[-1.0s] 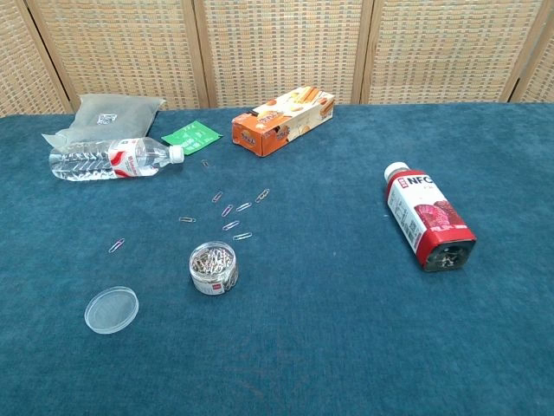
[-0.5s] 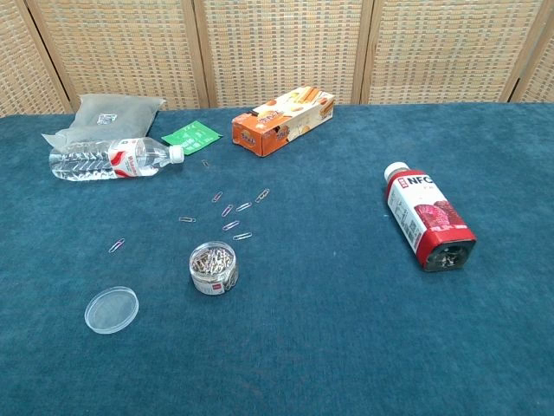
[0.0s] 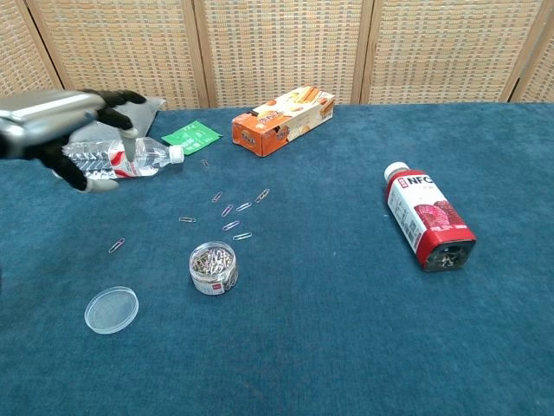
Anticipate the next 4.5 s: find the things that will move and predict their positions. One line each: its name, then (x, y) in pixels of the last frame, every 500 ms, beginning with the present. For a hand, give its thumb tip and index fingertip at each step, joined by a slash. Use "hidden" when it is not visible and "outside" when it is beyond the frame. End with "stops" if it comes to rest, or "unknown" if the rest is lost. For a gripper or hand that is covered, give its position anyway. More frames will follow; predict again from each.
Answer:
small metal paper clip: (187, 219) (187, 219) (187, 219) (187, 220) (183, 223) (173, 217) (179, 211) (194, 236) (209, 262) (209, 262)
five-fingered robot hand: (116, 185)/(131, 159) (163, 214)/(172, 202) (172, 216)/(181, 204) (180, 224)/(188, 214) (180, 227)/(183, 219) (172, 220)/(171, 215) (177, 214)/(177, 210) (188, 236)/(192, 228) (181, 244)/(205, 208) (151, 202)/(203, 105)

